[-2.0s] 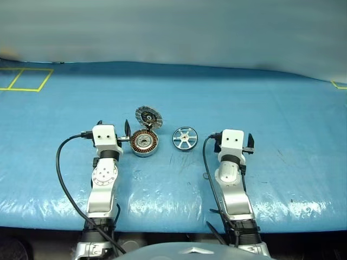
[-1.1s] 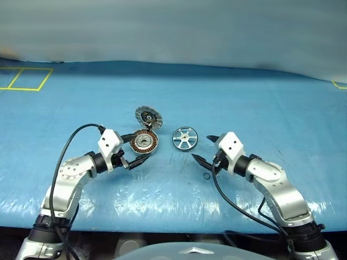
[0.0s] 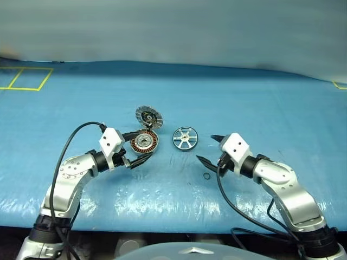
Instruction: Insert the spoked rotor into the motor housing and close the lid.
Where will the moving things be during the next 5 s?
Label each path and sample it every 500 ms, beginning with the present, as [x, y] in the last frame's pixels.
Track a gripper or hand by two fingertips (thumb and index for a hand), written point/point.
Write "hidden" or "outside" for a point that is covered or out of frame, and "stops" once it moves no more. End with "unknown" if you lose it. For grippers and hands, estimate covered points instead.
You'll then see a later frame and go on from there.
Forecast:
motor housing with copper coils: [144, 143] [144, 143] [144, 143] [144, 143] [144, 143] [144, 143] [145, 144] [159, 161] [168, 167] stops
round motor lid: [149, 117] [149, 117] [149, 117] [149, 117] [149, 117] [149, 117] [148, 119] [163, 135] [174, 140] stops
left gripper: [140, 133]/[153, 153] [120, 135]/[137, 151] [131, 132]/[141, 150] [145, 134]/[143, 157] [145, 138]/[139, 159] [145, 140]/[138, 160] [146, 142]/[142, 157] [159, 160]/[153, 175] [168, 164]/[160, 181] [168, 153]/[157, 175] [152, 142]/[152, 164]
right gripper: [196, 155]/[210, 136] [164, 160]/[168, 134] [171, 164]/[177, 140] [184, 169]/[196, 149] [186, 171]/[199, 152] [186, 170]/[201, 152] [187, 169]/[202, 150] [191, 170]/[206, 152] [195, 172]/[211, 154] stops
human hand: outside outside outside outside outside outside outside outside outside [333, 210]/[335, 218] [195, 153]/[192, 155]

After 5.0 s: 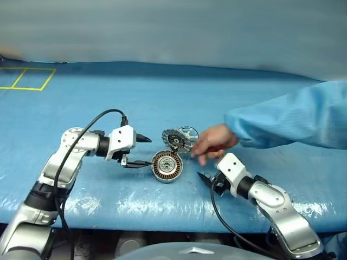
motor housing with copper coils: [167, 167] [172, 159] [216, 156] [232, 154] [232, 154] [232, 154] [229, 153] [214, 154] [193, 161] [180, 164] [173, 166]
round motor lid: [177, 141] [177, 132] [223, 131] [242, 128] [242, 128] [242, 128] [238, 129] [221, 128] [197, 135] [179, 137] [170, 138]
left gripper: [152, 141]/[152, 164] [145, 147]/[147, 168] [146, 146]/[149, 167] [151, 141]/[155, 162] [154, 144]/[160, 165] [151, 149]/[157, 169] [151, 147]/[158, 167] [150, 149]/[158, 168] [147, 149]/[156, 168] stops
right gripper: [197, 172]/[214, 155] [196, 169]/[211, 151] [196, 169]/[211, 150] [198, 159]/[213, 141] [227, 164]/[240, 142] [223, 170]/[233, 148] [224, 165]/[229, 150] [213, 168]/[215, 153] [195, 178]/[194, 161] [180, 177]/[181, 163] [169, 179]/[173, 162]
human hand: [196, 153]/[192, 155] [185, 151]/[187, 156] [227, 149]/[230, 154] [261, 152]/[254, 149] outside outside outside outside outside outside outside

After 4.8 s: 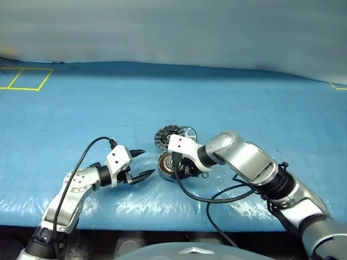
small metal ring: [207, 175] [207, 175] hidden [207, 175] [207, 175] [207, 175] [197, 172] [185, 168] [174, 164] stops
left gripper: [146, 151]/[156, 170] [149, 151]/[158, 170] [151, 154]/[160, 174] [168, 160]/[174, 183] [170, 161]/[175, 184] [168, 161]/[173, 184] [164, 159]/[170, 181] [159, 157]/[166, 178] [154, 155]/[163, 175] stops
right gripper: [171, 177]/[173, 162] [166, 181]/[171, 161] [190, 167]/[198, 147] [197, 175]/[210, 160] [199, 178]/[212, 163] [203, 177]/[208, 170] [195, 174]/[198, 168] [183, 170]/[186, 164] [173, 167]/[176, 160] [170, 167]/[172, 160] [170, 166]/[173, 159]

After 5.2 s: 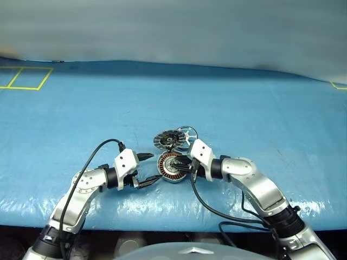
right gripper: [171, 165]/[174, 158] [170, 166]/[173, 158] [170, 167]/[173, 158] [169, 169]/[173, 157] [170, 164]/[171, 161] [171, 165]/[172, 162] [170, 165]/[171, 162] [182, 150]/[183, 148] [190, 138]/[191, 136] [184, 142]/[184, 139] [182, 145]/[184, 136]

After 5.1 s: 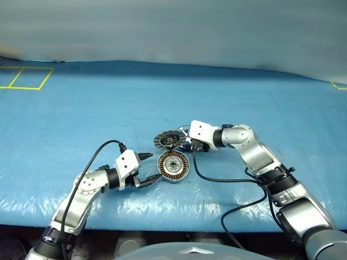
spoked rotor: [187, 138] [189, 139] [200, 146] [208, 153] [208, 153] [208, 153] [207, 153] [205, 154] [201, 154] [187, 158] [179, 162]
right gripper: [182, 145]/[184, 135] [186, 142]/[187, 138] [197, 148]/[199, 143] [205, 153]/[207, 145] [206, 153]/[209, 142] [207, 158]/[211, 145] [206, 158]/[210, 146] [204, 158]/[208, 147] [200, 158]/[204, 148] [188, 162]/[191, 152] [180, 166]/[183, 156]

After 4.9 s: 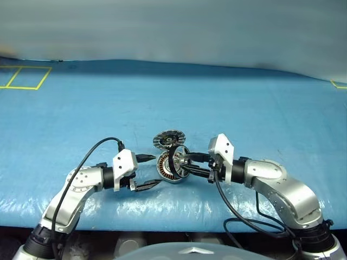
round motor lid: [169, 140] [171, 140] [170, 140] [170, 140] [170, 140] [170, 140] [170, 140] [170, 140] [174, 146] [176, 164] [175, 165]
left gripper: [157, 157]/[163, 180] [155, 158]/[162, 180] [155, 157]/[162, 179] [154, 157]/[162, 178] [154, 157]/[162, 178] [154, 157]/[162, 178] [136, 133]/[147, 145] [153, 115]/[154, 117] [178, 138]/[179, 140] [183, 163]/[183, 165] [182, 170]/[181, 172]
right gripper: [180, 166]/[183, 155] [179, 166]/[181, 156] [178, 171]/[183, 155] [176, 169]/[179, 156] [172, 165]/[174, 157] [168, 160]/[169, 158] [179, 157]/[180, 154] [189, 158]/[189, 156] [197, 152]/[197, 151] [203, 145]/[204, 143] [196, 147]/[197, 145]

